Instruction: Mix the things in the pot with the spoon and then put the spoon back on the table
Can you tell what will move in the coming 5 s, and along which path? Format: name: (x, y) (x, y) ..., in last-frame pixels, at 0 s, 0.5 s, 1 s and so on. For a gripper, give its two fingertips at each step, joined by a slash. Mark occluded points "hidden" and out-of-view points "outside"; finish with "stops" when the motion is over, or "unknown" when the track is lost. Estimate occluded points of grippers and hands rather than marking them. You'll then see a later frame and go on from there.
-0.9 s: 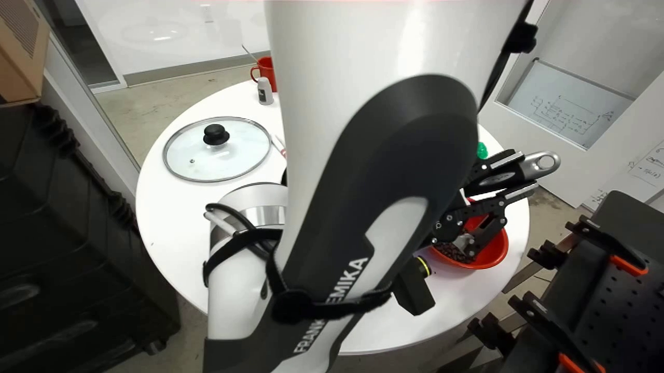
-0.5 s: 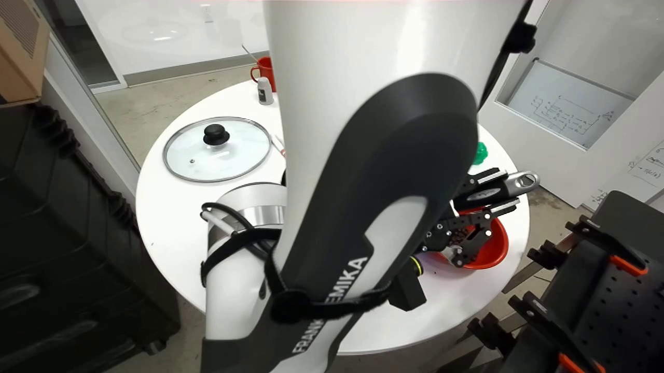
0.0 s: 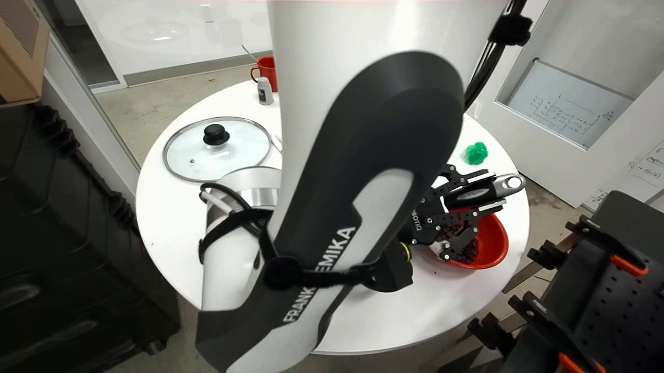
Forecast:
black serving spoon: (425, 204) (416, 188) (424, 182) (433, 177) (440, 175) (437, 186) (433, 198) (406, 195) (405, 178) (414, 165) (452, 148)
gripper: (491, 175)/(500, 197) (481, 158)/(488, 180) (479, 144)/(484, 166) (495, 135)/(499, 155) (514, 145)/(521, 167) (519, 161)/(529, 184) (492, 166)/(502, 190) (466, 162)/(473, 186) (469, 149)/(473, 173) (485, 137)/(484, 161) (527, 109)/(528, 137)

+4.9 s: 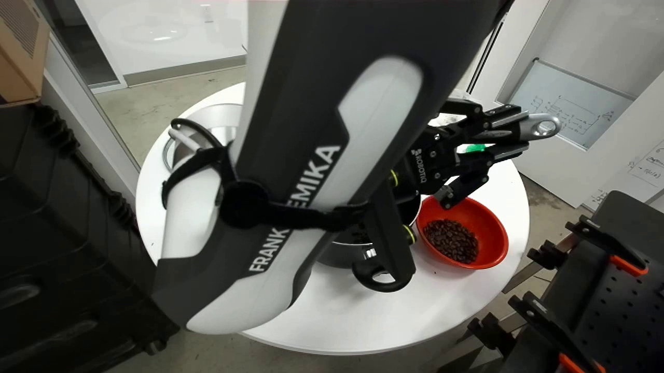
black serving spoon: (448, 148) (473, 148) (482, 115) (500, 63) (478, 57) (464, 96) (450, 126) (441, 140) (433, 148) (426, 157) (425, 157)
gripper: (522, 112)/(522, 138) (552, 110)/(555, 140) (566, 101)/(561, 132) (608, 50)/(594, 79) (558, 80)/(546, 96) (530, 127)/(522, 138) (514, 156)/(507, 167) (493, 175)/(486, 184) (480, 185)/(474, 193) (477, 180)/(468, 192) (471, 165)/(457, 185)

